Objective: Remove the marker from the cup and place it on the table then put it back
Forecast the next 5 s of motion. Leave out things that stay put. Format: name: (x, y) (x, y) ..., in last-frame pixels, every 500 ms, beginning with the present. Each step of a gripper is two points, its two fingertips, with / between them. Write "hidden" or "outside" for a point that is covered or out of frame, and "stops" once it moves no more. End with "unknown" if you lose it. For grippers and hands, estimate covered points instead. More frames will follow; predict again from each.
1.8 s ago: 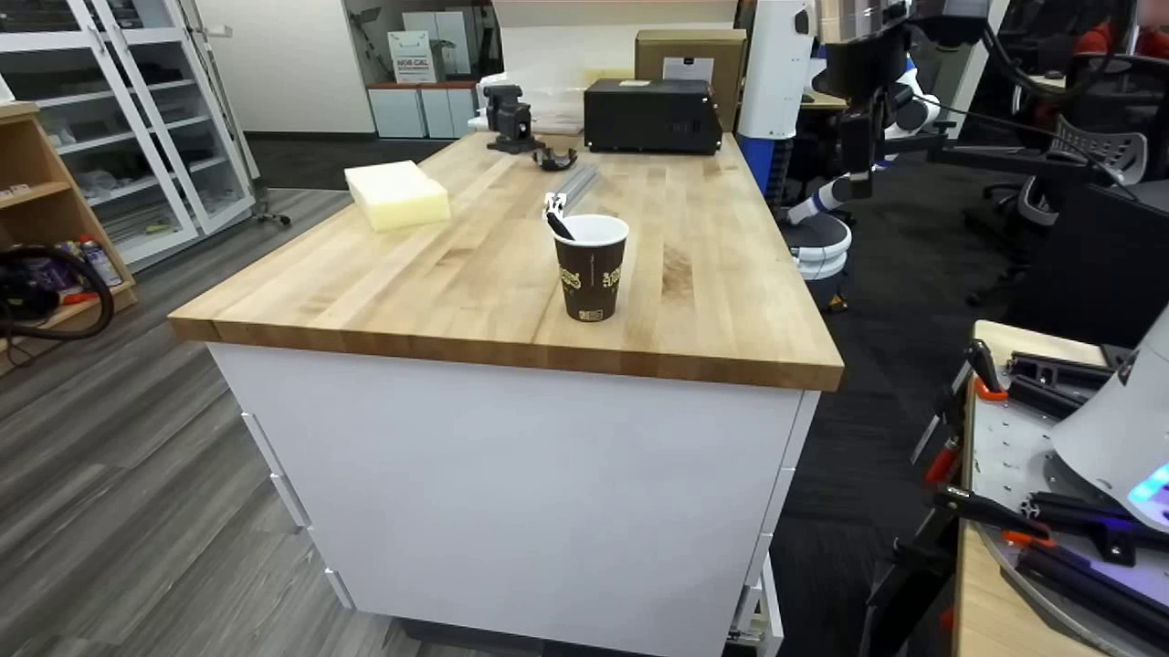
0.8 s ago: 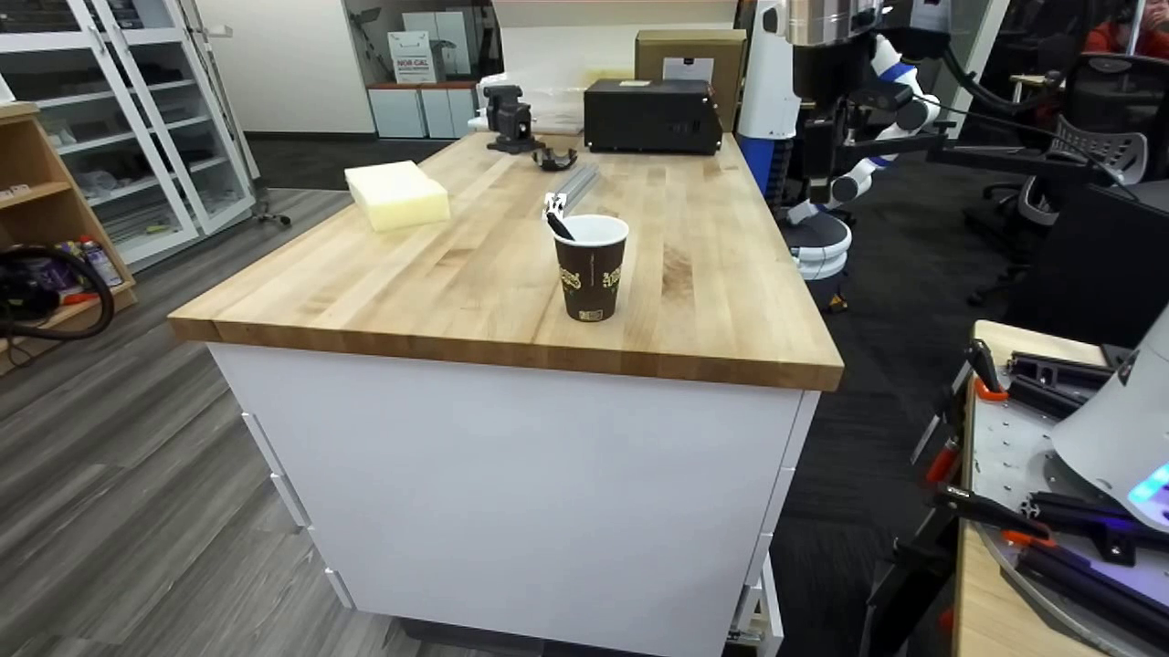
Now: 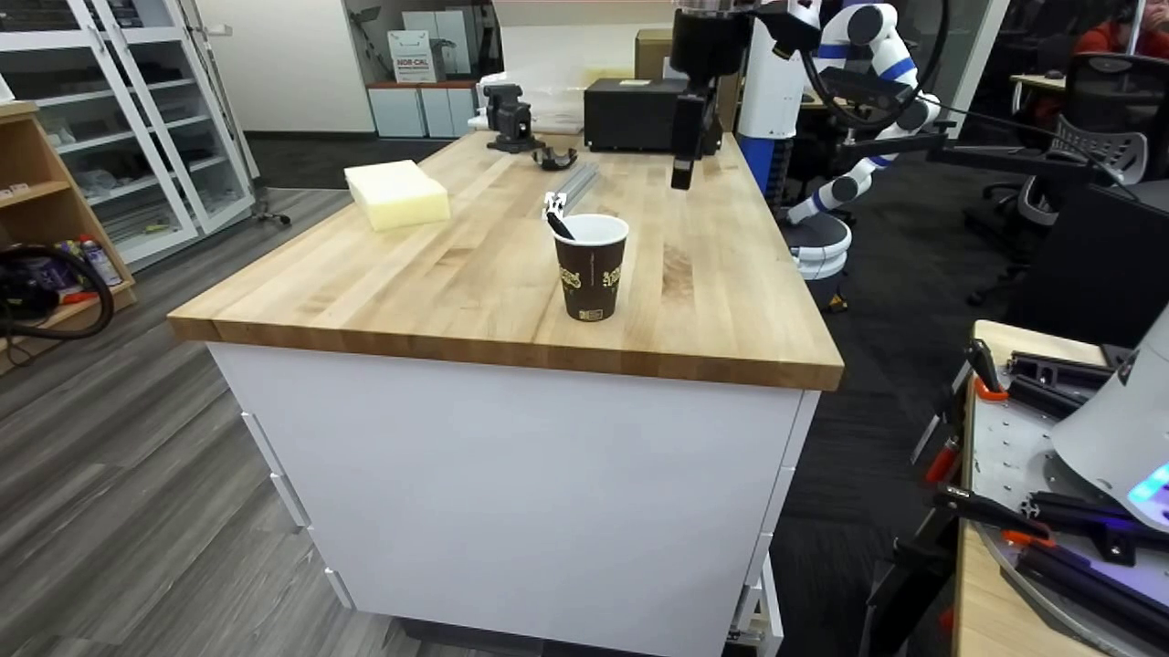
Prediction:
gripper: (694, 159)/(683, 186) (613, 188)/(606, 214) (577, 197)/(575, 224) (561, 218)/(564, 243) (558, 234)/(560, 245) (555, 223)/(557, 239) (557, 199)/(562, 229) (562, 193)/(566, 226) (562, 213)/(562, 233) (556, 218)/(556, 224) (549, 211)/(549, 212)

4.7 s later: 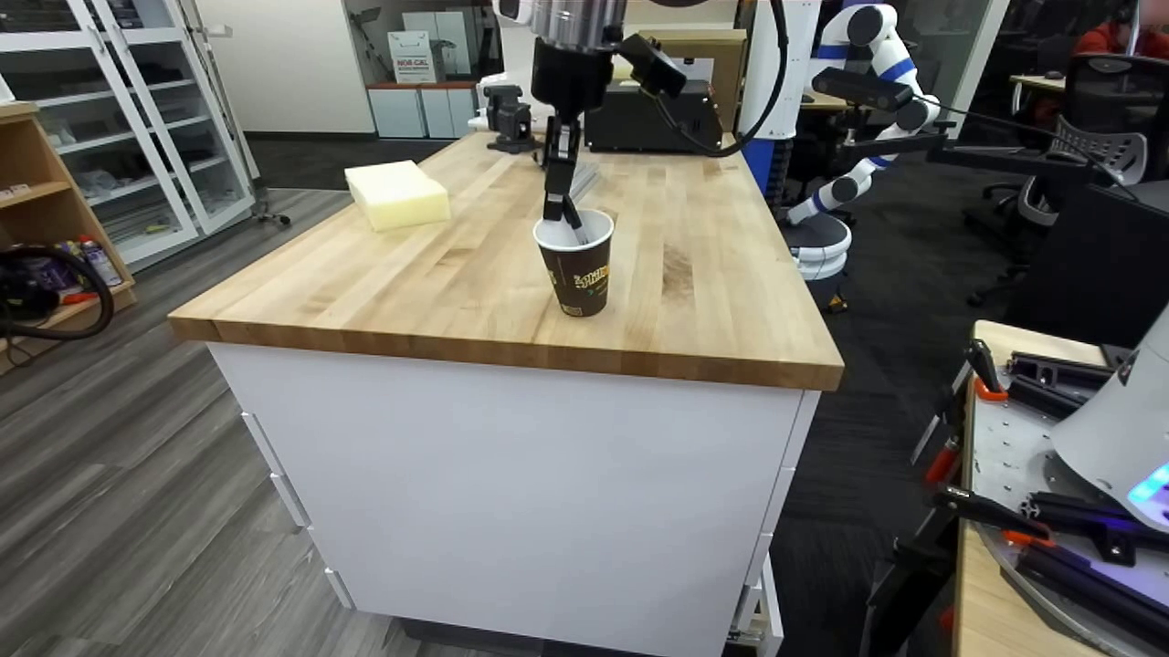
grey marker with black cap: (581, 239) (579, 239) (580, 241) (580, 245) (585, 244) (593, 223) (593, 179) (610, 149) (648, 151) (636, 223) (632, 239)
brown paper cup: (577, 261) (581, 261) (585, 259) (588, 257) (594, 254) (603, 254) stops
gripper: (551, 212)/(551, 217) (549, 209)/(549, 214) (550, 207)/(550, 216) (550, 210)/(550, 214) (553, 210)/(553, 214) (566, 194)/(567, 198) (564, 141)/(564, 145) (579, 99)/(578, 103) (628, 112)/(625, 117) (656, 122)/(647, 132) (668, 113)/(642, 138)

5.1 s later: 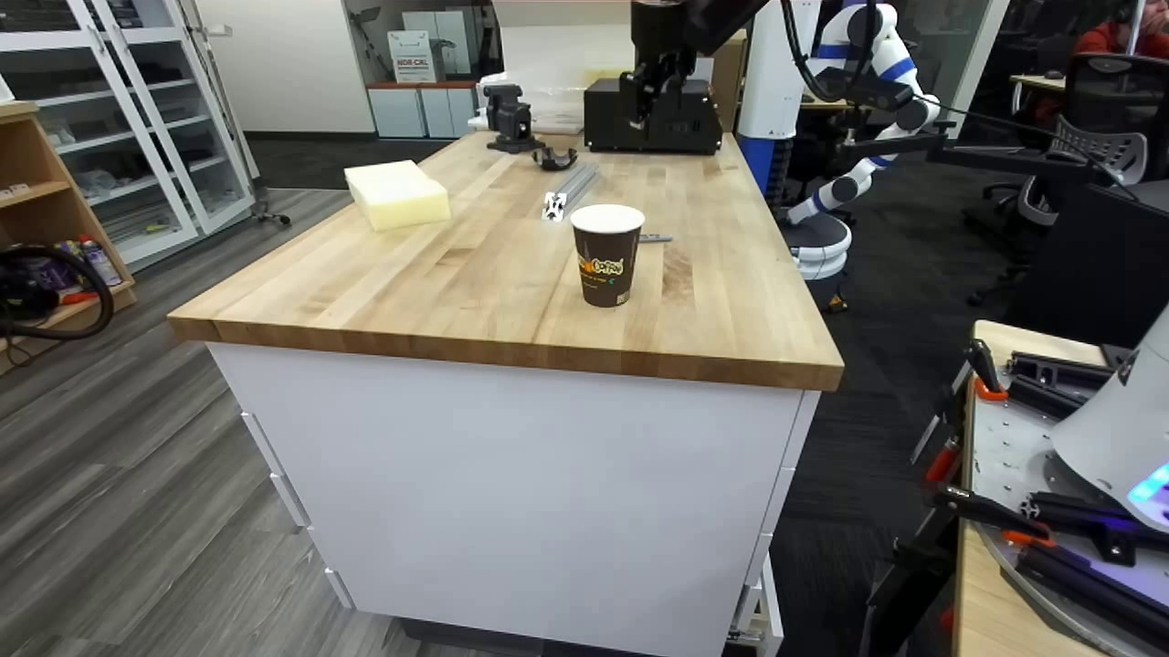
gripper: (669, 111)/(641, 138) (665, 120)/(638, 151) (665, 138)/(651, 166) (649, 166)/(641, 188) (665, 195)/(668, 218) (674, 205)/(682, 228) (676, 228)/(688, 250) (663, 220)/(674, 242) (659, 219)/(672, 240) (660, 238)/(667, 248) (661, 240)/(663, 242)

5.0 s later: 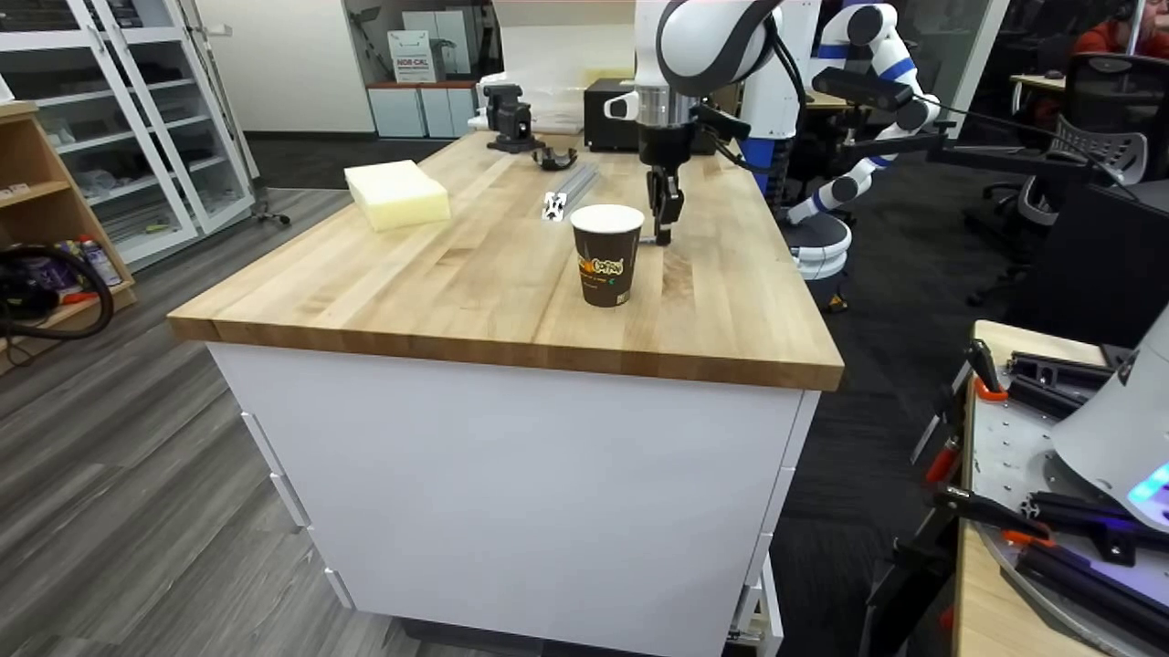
grey marker with black cap: (630, 241) (618, 222) (617, 194) (616, 165) (619, 141) (630, 147) (640, 158) (651, 166) (652, 173) (651, 187) (649, 199)
gripper: (661, 240)/(663, 242) (648, 225)/(650, 227) (633, 189)/(635, 192) (639, 152)/(641, 155) (658, 142)/(661, 144) (674, 143)/(677, 145) (681, 151)/(686, 153) (694, 152)/(700, 153) (690, 160)/(695, 161) (691, 172)/(697, 174) (687, 182)/(693, 183)

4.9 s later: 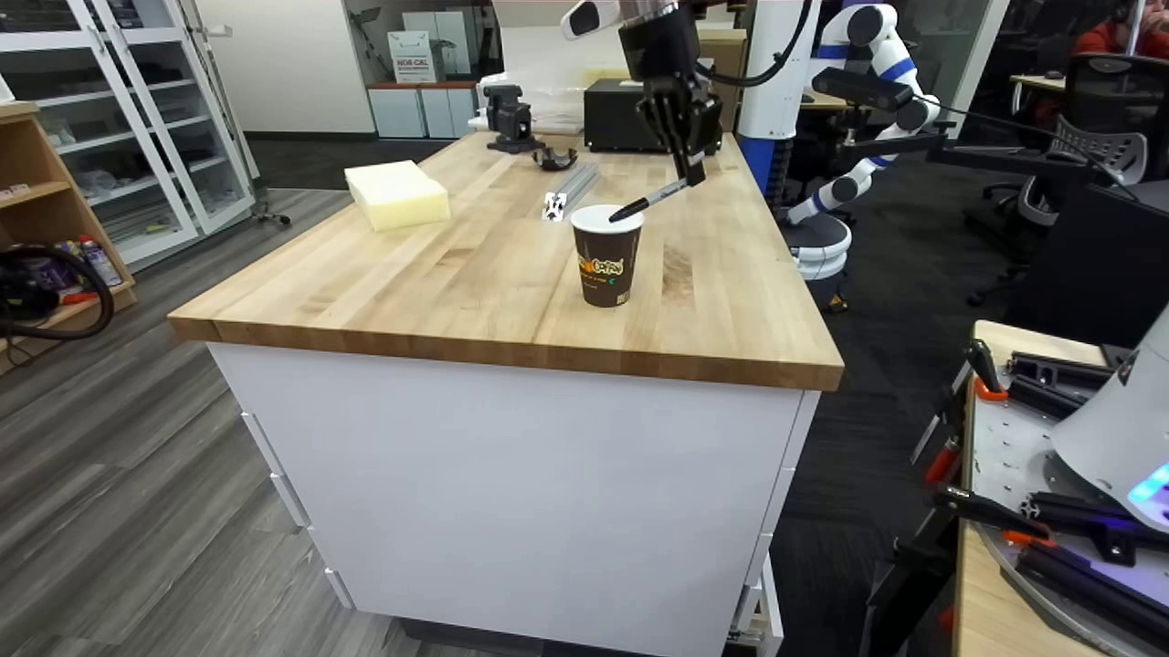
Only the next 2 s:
grey marker with black cap: (650, 199) (641, 203) (616, 243) (609, 248) (605, 252)
gripper: (689, 181)/(694, 182) (681, 183)/(686, 185) (671, 180)/(683, 186) (649, 163)/(677, 178) (613, 147)/(646, 169)

